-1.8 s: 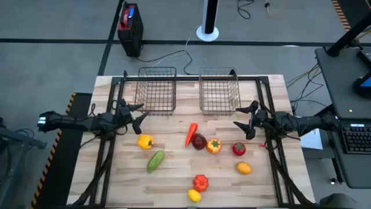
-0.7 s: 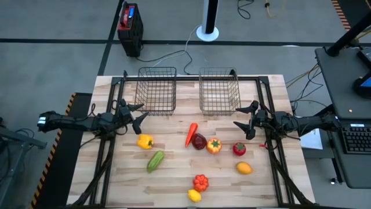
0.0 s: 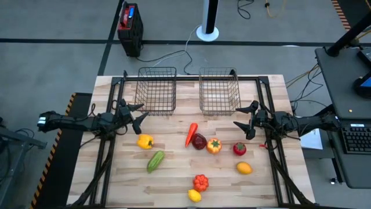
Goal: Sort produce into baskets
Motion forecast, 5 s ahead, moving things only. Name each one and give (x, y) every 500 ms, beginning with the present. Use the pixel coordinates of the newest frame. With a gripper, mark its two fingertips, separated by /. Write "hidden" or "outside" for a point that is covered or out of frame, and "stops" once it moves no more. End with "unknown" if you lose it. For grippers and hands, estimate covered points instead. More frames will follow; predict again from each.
robot's left gripper: (145, 105)/(149, 112) (145, 105)/(149, 112) (145, 105)/(149, 112) (150, 115)/(149, 119) (145, 124)/(148, 132) (143, 132)/(145, 141) (144, 135)/(145, 144) (144, 137)/(143, 146) (148, 130)/(150, 145) (144, 135)/(143, 150) (145, 136)/(144, 150)

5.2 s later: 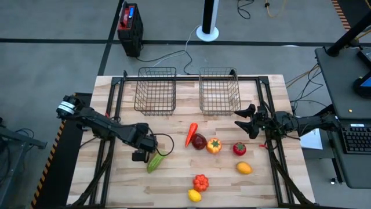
yellow bell pepper: hidden (154, 132) (157, 113) (159, 90) (158, 93) (158, 92) (157, 95) (157, 96) stops
robot's left gripper: (146, 137)/(144, 150) (149, 138)/(148, 150) (157, 100)/(157, 113) (155, 83)/(156, 95) (158, 88)/(157, 99) (158, 88)/(158, 98) (157, 91)/(157, 100) (156, 91)/(156, 101) stops

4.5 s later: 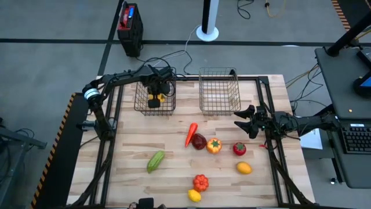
orange-yellow tomato: (214, 146) (214, 146) (214, 146) (214, 146) (214, 146) (214, 146) (214, 146) (214, 145) (214, 144) (213, 143) (213, 135)
robot's left gripper: (156, 92)/(156, 103) (156, 92)/(156, 104) (166, 86)/(167, 99) (172, 100)/(174, 116) (175, 119)/(177, 136) stops
robot's right gripper: (233, 123)/(233, 115) (233, 123)/(233, 115) (229, 123)/(231, 114) (225, 139)/(226, 127) (219, 144)/(223, 132) (218, 148)/(222, 136) (214, 150)/(219, 138) (212, 151)/(217, 139) (211, 151)/(215, 139) (212, 150)/(215, 139) (212, 146)/(215, 133)

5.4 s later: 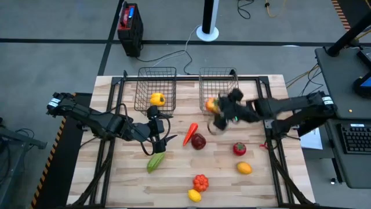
orange-yellow tomato: (213, 105) (222, 84) (218, 87) (216, 91) stops
robot's right gripper: (212, 107)/(219, 96) (218, 86)/(227, 80) (213, 90)/(221, 83) (213, 93)/(222, 86) (211, 91)/(219, 85) stops

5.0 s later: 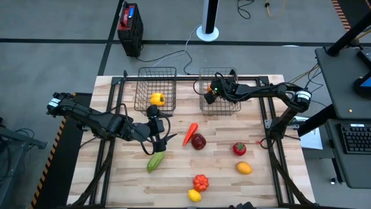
robot's left gripper: (173, 117)/(177, 133) (173, 117)/(177, 133) (173, 117)/(177, 133) (173, 117)/(177, 133) (173, 117)/(177, 133) (173, 117)/(177, 133) (174, 120)/(177, 137) (186, 131)/(187, 147) (197, 136)/(200, 151) stops
robot's right gripper: (210, 90)/(219, 85) (210, 90)/(219, 85) (211, 91)/(220, 86) (211, 92)/(220, 86) (211, 91)/(220, 86) (210, 91)/(220, 84) (209, 94)/(218, 85) (213, 132)/(216, 117) (214, 148)/(215, 132) (215, 152)/(216, 136) (215, 151)/(217, 135)

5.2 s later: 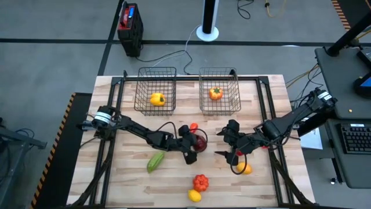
dark red apple: (199, 143) (200, 145) (201, 145) (201, 146) (201, 146) (202, 146) (202, 147) (202, 147) (203, 148) (203, 137) (203, 123)
robot's left gripper: (198, 138)/(201, 151) (198, 141)/(201, 151) (199, 142)/(201, 151) (200, 144)/(201, 153) (199, 139)/(201, 153) (201, 143)/(200, 158) (201, 141)/(199, 156) (202, 139)/(201, 154) (203, 141)/(202, 156) (203, 142)/(202, 155) (201, 135)/(196, 148)

